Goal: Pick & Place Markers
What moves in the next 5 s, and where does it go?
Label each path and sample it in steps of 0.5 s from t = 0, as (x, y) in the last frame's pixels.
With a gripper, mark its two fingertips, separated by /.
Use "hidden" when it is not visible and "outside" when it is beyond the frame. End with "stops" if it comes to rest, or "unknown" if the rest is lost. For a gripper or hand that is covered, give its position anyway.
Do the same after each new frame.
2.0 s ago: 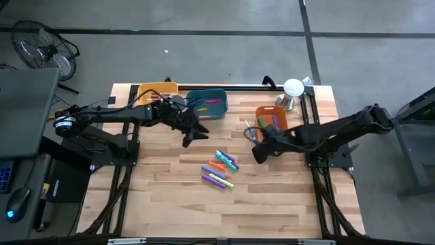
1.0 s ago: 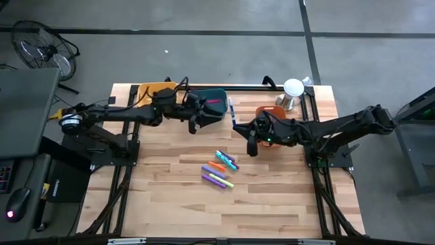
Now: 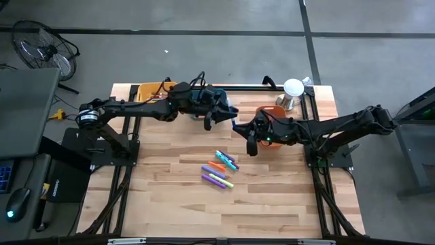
white marker with blue cap: (232, 113) (231, 115) (230, 117) (221, 111) (196, 94) (173, 88) (161, 91) (156, 96) (158, 100) stops
robot's left gripper: (239, 111)/(238, 115) (238, 116)/(237, 117) (237, 118)/(237, 119) (230, 108)/(230, 109) (204, 96)/(204, 97) (181, 90)/(181, 91) (164, 89)/(164, 90) (159, 95)/(159, 96) (159, 99)/(159, 101) (161, 98)/(161, 100) (162, 93)/(163, 96)
robot's right gripper: (233, 127)/(233, 127) (233, 128)/(233, 128) (232, 132)/(234, 127) (245, 126)/(248, 119) (248, 125)/(252, 119) (249, 124)/(253, 117) (249, 123)/(253, 116) (249, 123)/(253, 116) (249, 123)/(253, 116) (249, 124)/(253, 117) (250, 127)/(254, 120)

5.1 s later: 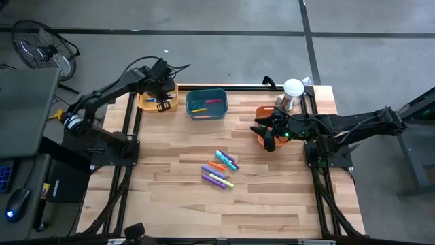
robot's left gripper: (165, 94)/(166, 97) (178, 114)/(178, 118) (190, 142)/(188, 145) (195, 167)/(192, 171) (203, 173)/(198, 182) (207, 172)/(203, 180) (208, 172)/(203, 181) (208, 174)/(203, 183) (207, 175)/(203, 183) (206, 178)/(204, 181) (205, 180)/(204, 182)
robot's right gripper: (250, 127)/(254, 121) (246, 133)/(250, 126) (245, 136)/(249, 129) (250, 145)/(253, 138) stops

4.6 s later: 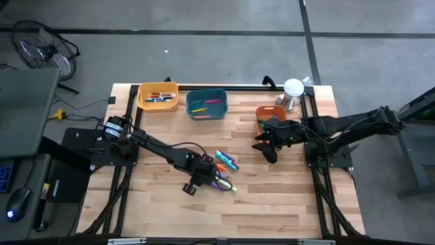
purple highlighter: (213, 183) (213, 183) (213, 180) (222, 162) (232, 141) (236, 130) (235, 131) (235, 131) (235, 130) (235, 131) (237, 126)
robot's left gripper: (206, 179)/(204, 181) (205, 180)/(203, 182) (204, 176)/(203, 179) (213, 158)/(212, 162) (231, 135)/(231, 139) (233, 131)/(234, 135) (234, 132)/(234, 136) (234, 133)/(234, 137) (234, 134)/(234, 138) (234, 127)/(235, 143) (224, 123)/(226, 139)
robot's right gripper: (252, 146)/(254, 139) (251, 146)/(254, 139) (251, 146)/(254, 139) (250, 146)/(253, 138) (244, 136)/(246, 128) (239, 131)/(240, 122) (230, 135)/(230, 126) (225, 134)/(226, 127) (225, 133)/(225, 130) (225, 132)/(225, 130) (227, 126)/(227, 124)

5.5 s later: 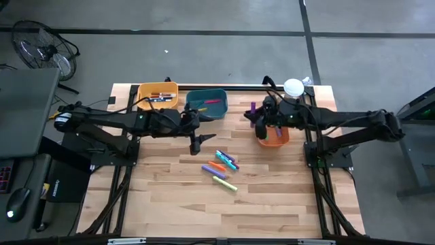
purple highlighter: (253, 114) (267, 113) (269, 120) (269, 125) (269, 127) stops
robot's left gripper: (214, 119)/(217, 133) (208, 115)/(210, 126) (206, 117)/(207, 128) (204, 113)/(205, 125) (204, 113)/(205, 125) (204, 113)/(205, 125) (204, 113)/(205, 125) (204, 115)/(206, 126) (191, 115)/(194, 125) (183, 132)/(186, 142) (174, 135)/(176, 145)
robot's right gripper: (243, 114)/(244, 113) (260, 114)/(261, 114) (263, 121)/(265, 121) (265, 129)/(267, 128) (266, 128)/(269, 127) (265, 128)/(269, 127) (264, 124)/(269, 123) (257, 117)/(261, 115) (249, 133)/(251, 129) (240, 145)/(241, 140) (230, 166)/(232, 160)

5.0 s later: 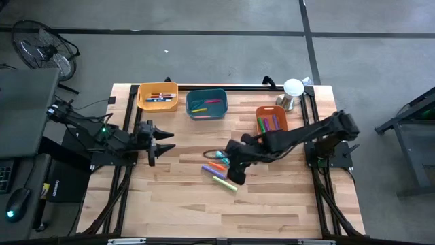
pale yellow highlighter: (225, 184) (225, 184) hidden hidden hidden hidden hidden hidden hidden hidden (260, 131)
robot's left gripper: (174, 135)/(176, 145) (171, 140)/(170, 150) (171, 142)/(170, 152) stops
robot's right gripper: (230, 166)/(232, 160) (231, 185)/(233, 180) (230, 190)/(232, 185) (227, 190)/(229, 184) (226, 190)/(229, 185) (228, 190)/(230, 187) (229, 189)/(230, 187) (228, 188)/(230, 185) (231, 186)/(232, 184) (240, 166)/(242, 163) (261, 132)/(264, 131)

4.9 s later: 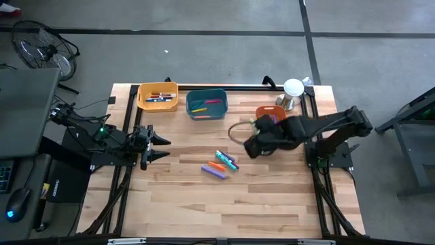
pale yellow highlighter: (260, 131) hidden (271, 125) (272, 126) (272, 127) stops
robot's right gripper: (258, 138)/(260, 136) (267, 120)/(270, 119) (268, 128)/(270, 128) (271, 130)/(273, 129) (270, 131)/(273, 131) (269, 132)/(273, 131) (262, 116)/(266, 115) (243, 121)/(246, 118) (232, 148)/(233, 144) (217, 171)/(218, 167) (211, 177)/(212, 172)

